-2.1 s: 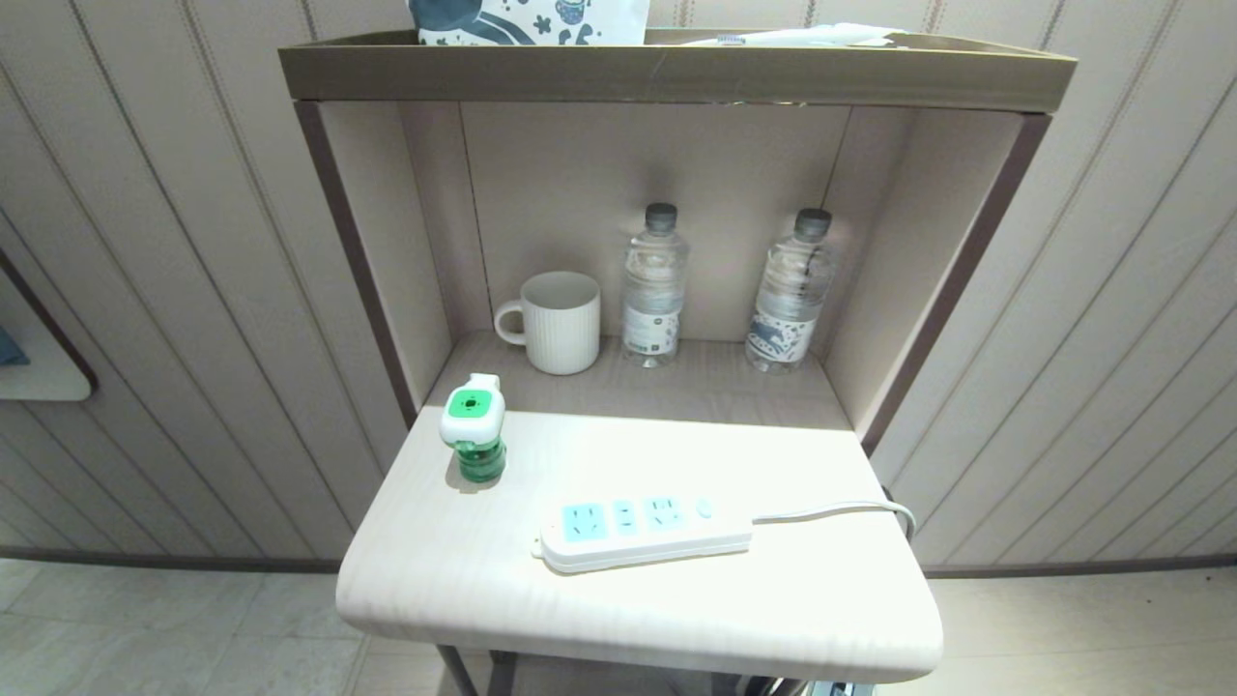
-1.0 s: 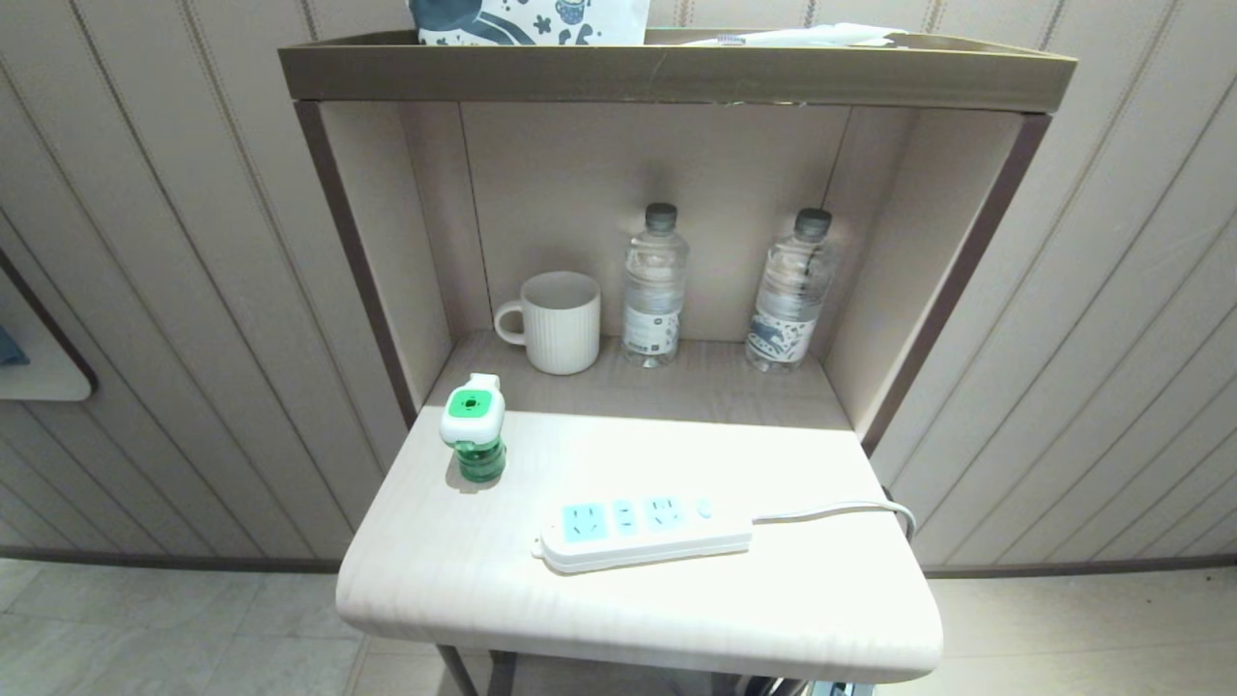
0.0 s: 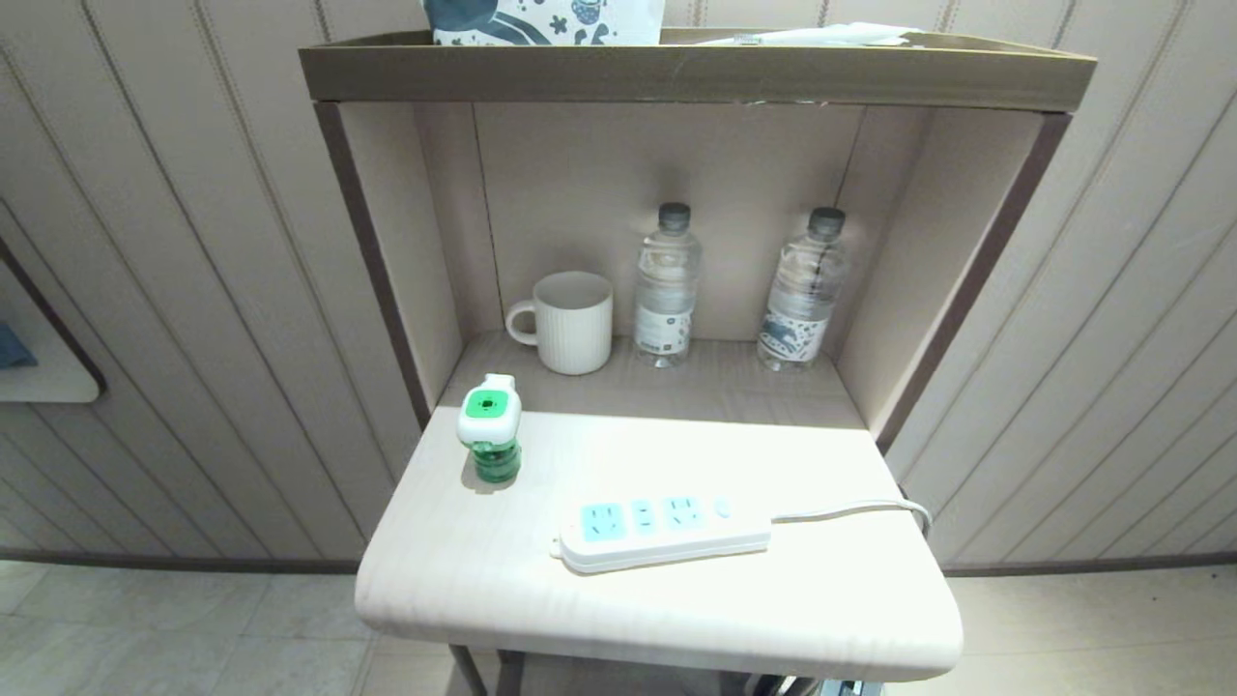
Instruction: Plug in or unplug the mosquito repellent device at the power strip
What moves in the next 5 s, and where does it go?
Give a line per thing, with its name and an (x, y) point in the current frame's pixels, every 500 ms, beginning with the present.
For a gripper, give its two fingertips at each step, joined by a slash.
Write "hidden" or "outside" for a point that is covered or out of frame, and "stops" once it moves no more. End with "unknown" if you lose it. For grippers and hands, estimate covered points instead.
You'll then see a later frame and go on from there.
green and white mosquito repellent device: (491, 427) (603, 427) (708, 427) (759, 429) stops
robot's right gripper: outside outside outside outside outside outside outside (968, 346)/(972, 346) (924, 349)/(929, 350) (855, 373)/(888, 377) (794, 369)/(894, 378)

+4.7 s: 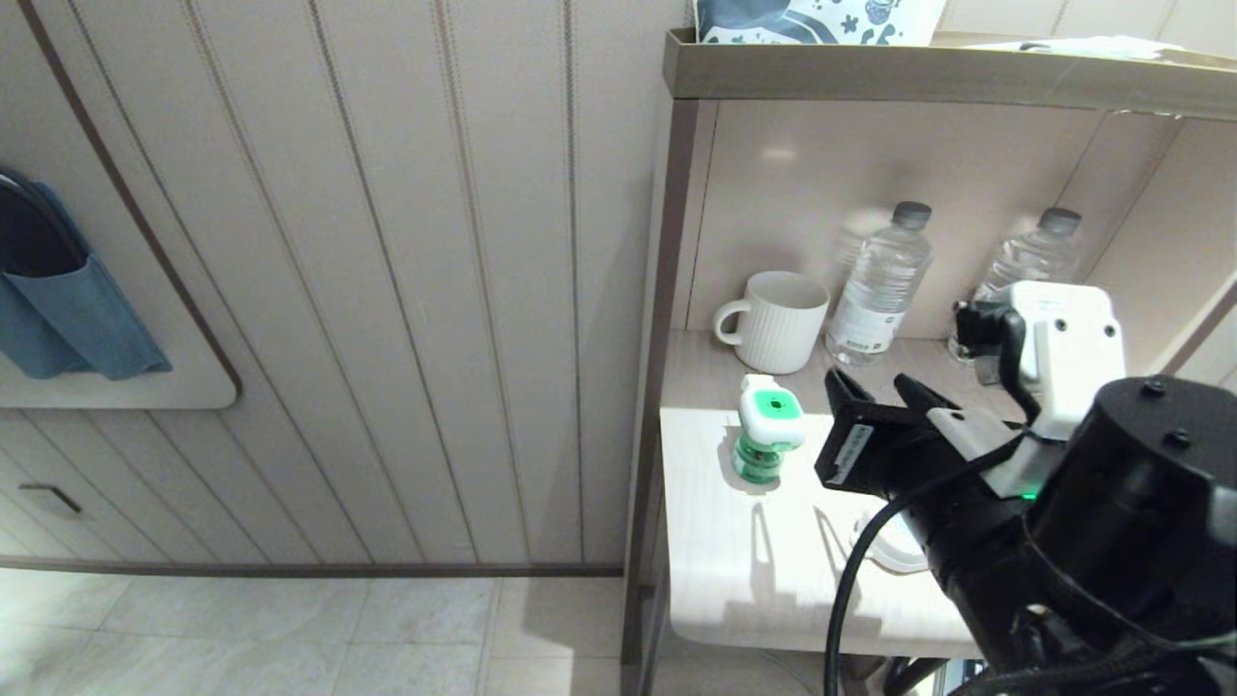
robot's right gripper: (828, 374)/(892, 382) (780, 365)/(890, 375) (741, 386)/(860, 392) (722, 400)/(839, 404) (715, 401)/(828, 402) (708, 397)/(822, 397) (703, 404)/(815, 400) (702, 395)/(813, 392) (706, 389)/(815, 386) (716, 388)/(794, 385) (723, 393)/(782, 390)

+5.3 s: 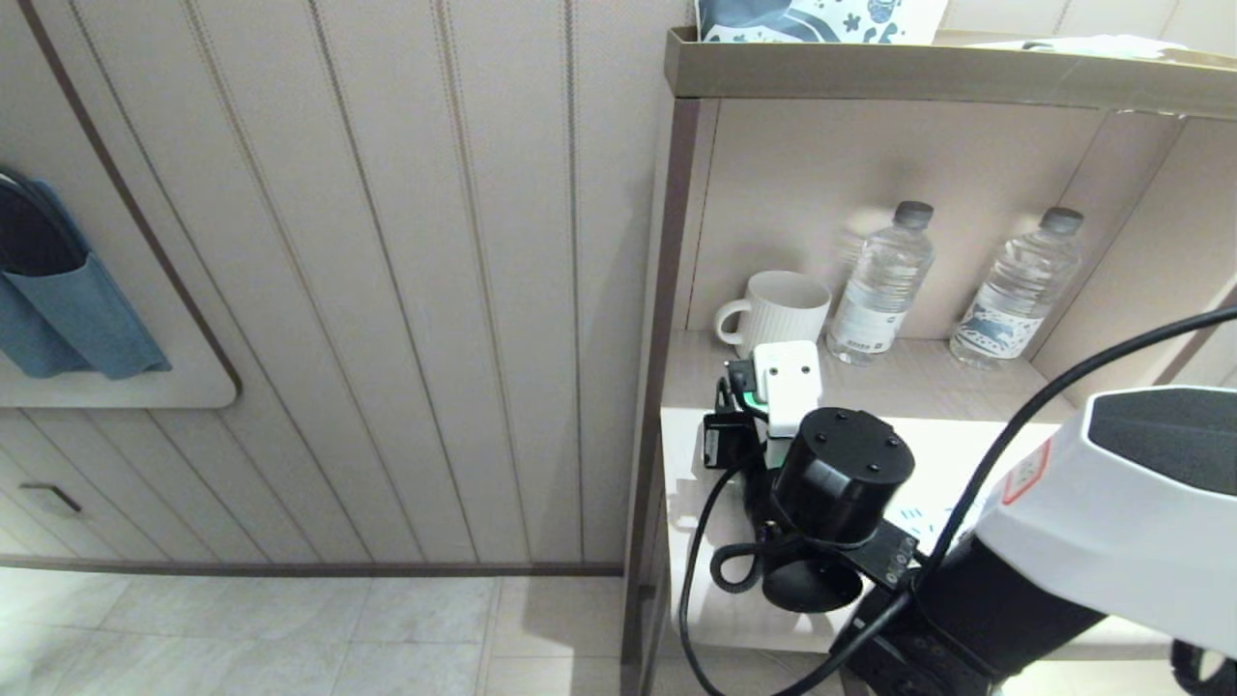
green and white mosquito repellent device: (761, 421) (791, 383) (879, 342) (1007, 314) (1071, 361) (1117, 425) (1137, 455) (1140, 474) stops
robot's right gripper: (721, 383)/(780, 380) (739, 334)/(804, 331) (807, 302)/(885, 295) (917, 279)/(1013, 262) (1018, 275)/(1115, 261) (1029, 440)/(1116, 439) (1019, 448)/(1101, 453) (1018, 475)/(1096, 468) (1009, 475)/(1086, 466) stops

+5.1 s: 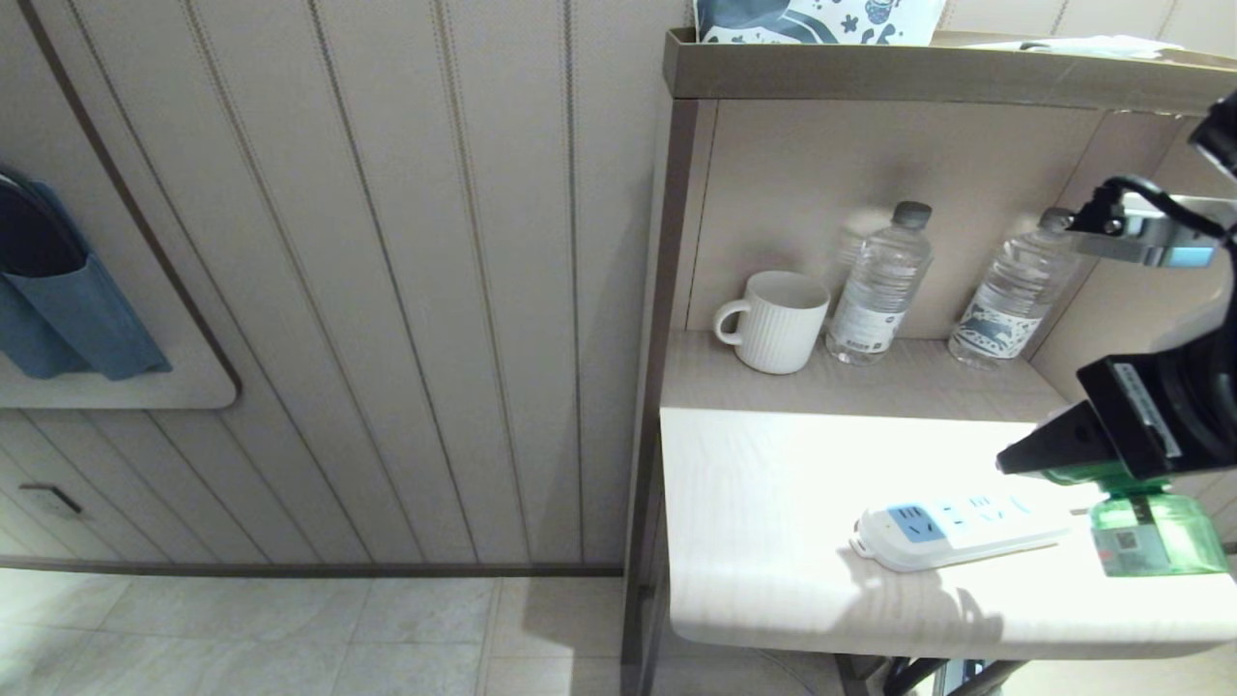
green and white mosquito repellent device: (1131, 474) (1137, 476) (1124, 479) (1117, 480) (1121, 482) (1122, 474) (1116, 479) (1109, 489) (1111, 494) stops
robot's right gripper: (1009, 476)/(1086, 467) (1016, 478)/(1094, 470) (1004, 481)/(1081, 472) (1001, 482)/(1077, 471) (1005, 484)/(1081, 473) (1006, 474)/(1082, 464) (999, 482)/(1074, 469) (995, 490)/(1070, 477) (1000, 498)/(1075, 485) stops

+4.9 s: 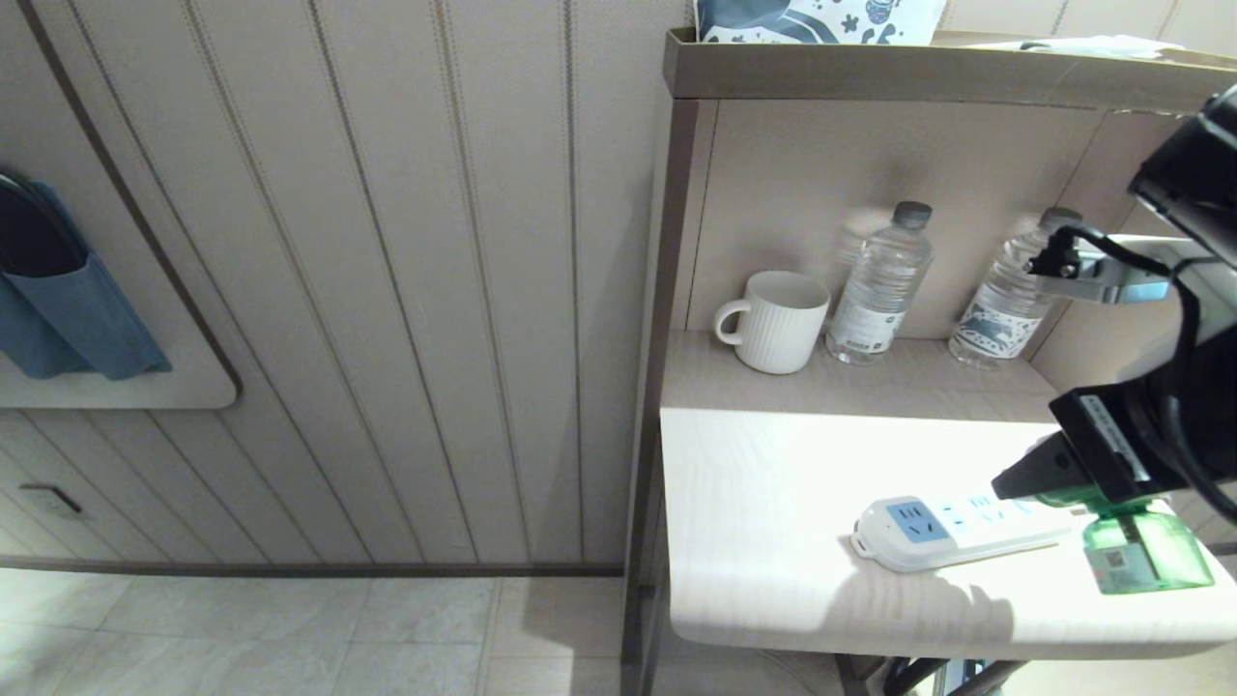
green and white mosquito repellent device: (1119, 501) (1105, 503) (1088, 503) (1088, 514) (1088, 515) (1084, 516) (1084, 516) (1089, 486) (1092, 486) (1111, 495) (1125, 505)
robot's right gripper: (1004, 501)/(1079, 488) (999, 506)/(1073, 492) (980, 503)/(1051, 487) (981, 516)/(1052, 498) (981, 512)/(1052, 495) (978, 516)/(1050, 498) (978, 516)/(1049, 498) (995, 485)/(1057, 466) (991, 490)/(1052, 474) (1011, 500)/(1073, 483) (1022, 506)/(1084, 488)

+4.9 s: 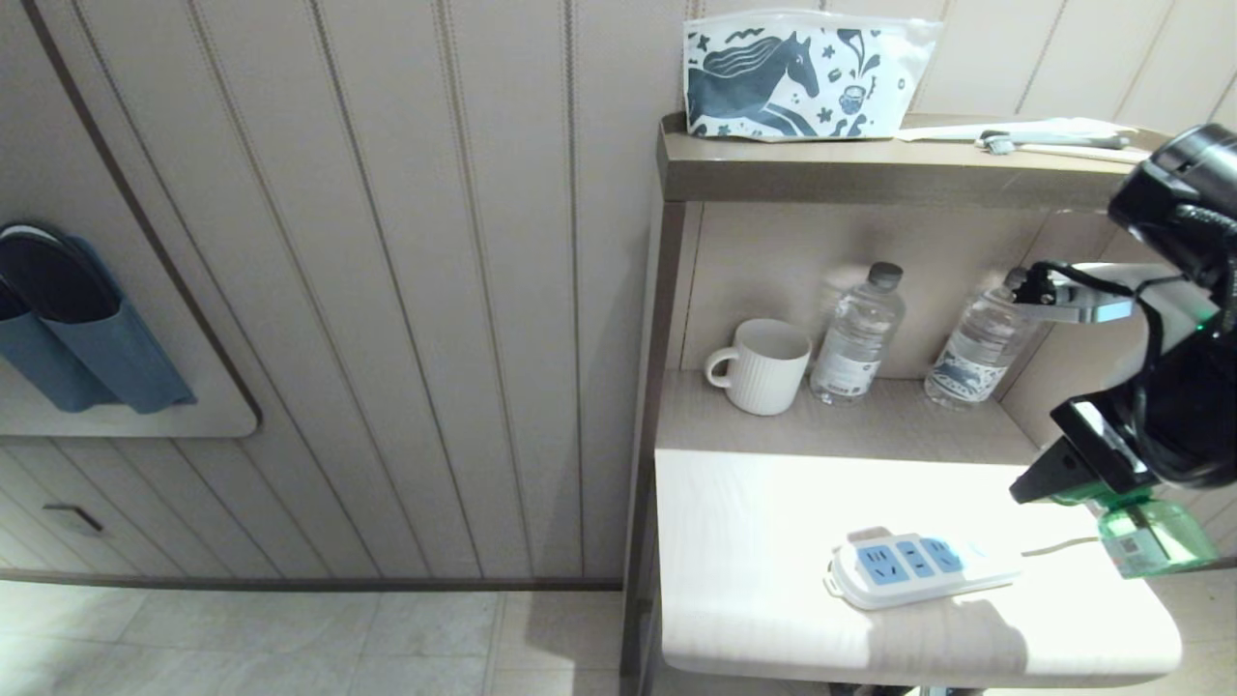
green and white mosquito repellent device: (1125, 503) (1122, 523) (1110, 542) (1089, 551) (1076, 573) (1060, 597) (1041, 623) (967, 634) (931, 597) (918, 574) (906, 570)
robot's right gripper: (1021, 504)/(1084, 486) (1019, 518)/(1081, 500) (1019, 557)/(1081, 538) (1002, 551)/(1066, 537) (1018, 600)/(1086, 586) (978, 612)/(1040, 591) (964, 650)/(1018, 619) (890, 654)/(939, 631) (875, 611)/(921, 589) (860, 589)/(905, 569) (849, 586)/(893, 567)

